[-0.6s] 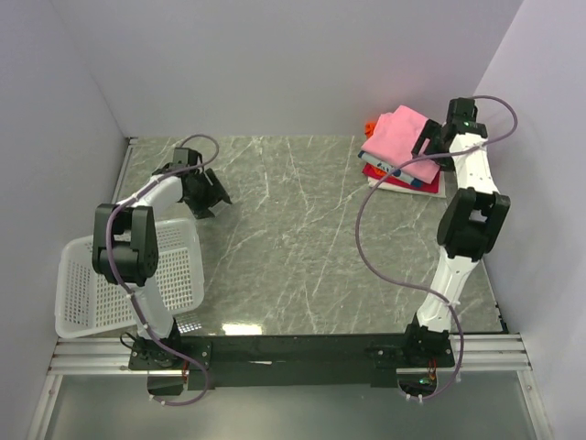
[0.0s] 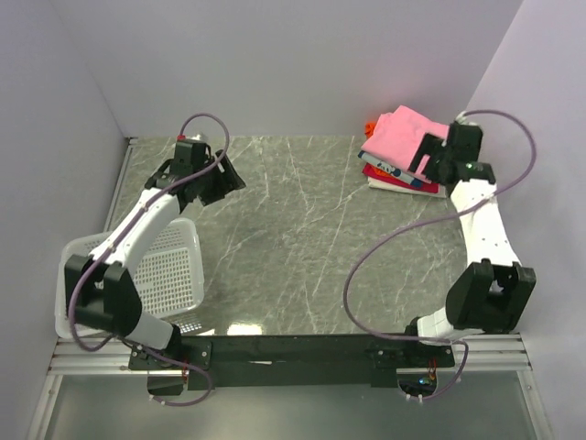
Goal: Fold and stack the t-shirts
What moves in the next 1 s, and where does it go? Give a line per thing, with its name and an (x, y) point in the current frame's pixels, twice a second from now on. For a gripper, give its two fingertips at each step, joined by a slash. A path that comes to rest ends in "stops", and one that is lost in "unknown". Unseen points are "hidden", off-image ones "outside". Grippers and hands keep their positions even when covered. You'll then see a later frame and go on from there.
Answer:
robot's left gripper: (225, 196)/(244, 185) (223, 218)/(246, 204) (210, 223)/(233, 207)
robot's right gripper: (413, 167)/(441, 178) (361, 209)/(388, 213) (358, 210)/(385, 213)

